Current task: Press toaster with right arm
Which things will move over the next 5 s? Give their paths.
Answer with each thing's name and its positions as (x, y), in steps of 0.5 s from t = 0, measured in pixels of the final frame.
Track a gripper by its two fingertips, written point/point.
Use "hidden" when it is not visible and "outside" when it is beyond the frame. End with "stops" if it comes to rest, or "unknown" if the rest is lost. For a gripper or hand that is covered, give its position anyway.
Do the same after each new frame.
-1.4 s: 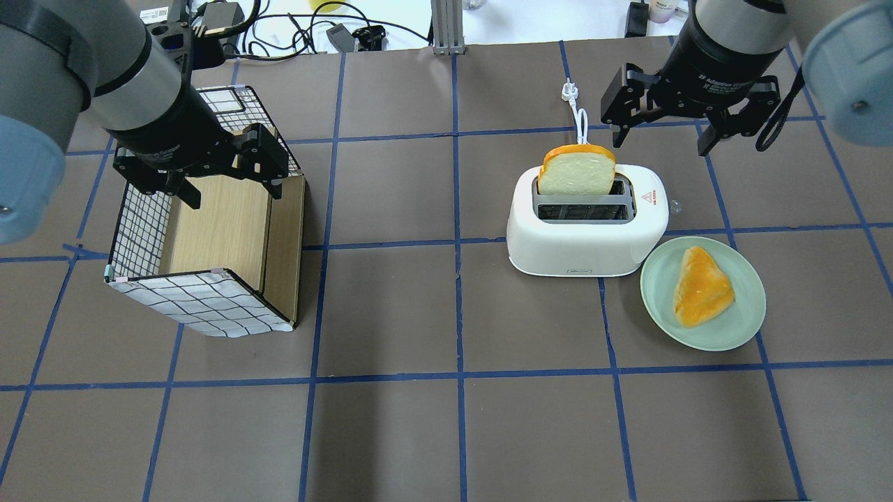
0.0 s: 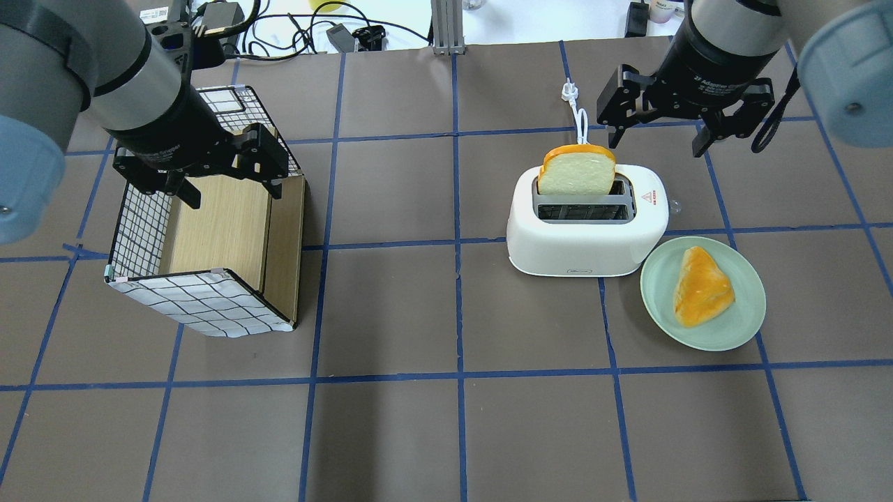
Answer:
slice of bread: (576, 174) (576, 174) (576, 174) (576, 174) (576, 174) (576, 174) (576, 176) (576, 181) (575, 185) stops
robot's right gripper: (615, 141)/(692, 150) (628, 139)/(704, 149) (693, 134)/(765, 147) (707, 152)/(723, 156) (690, 174)/(690, 174) (676, 194)/(676, 194) (672, 200)/(673, 200) (670, 204)/(670, 204) (667, 205)/(667, 205) stops

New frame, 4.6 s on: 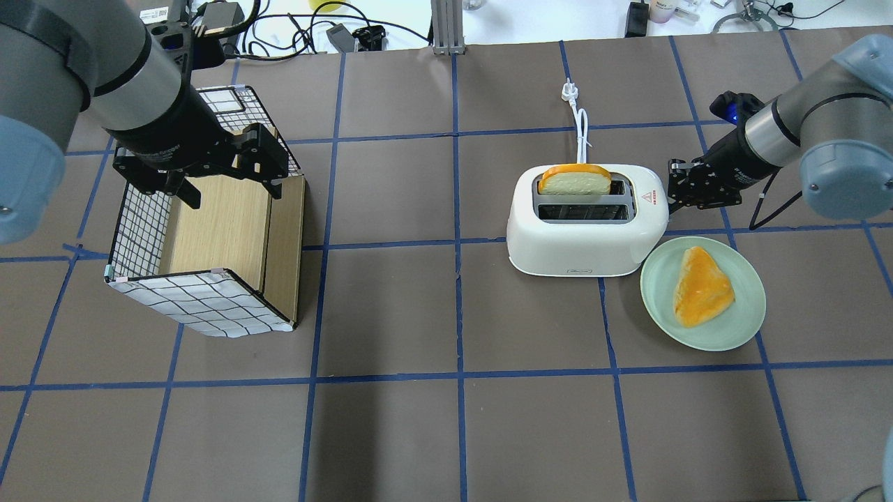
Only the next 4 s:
robot's right gripper: (665, 208)/(665, 209) (663, 210)/(663, 210) (666, 206)/(666, 206) (681, 189)/(681, 189) (709, 161)/(734, 170) (723, 148)/(787, 165) (690, 137)/(763, 147) (644, 147)/(718, 153) (634, 149)/(708, 154)

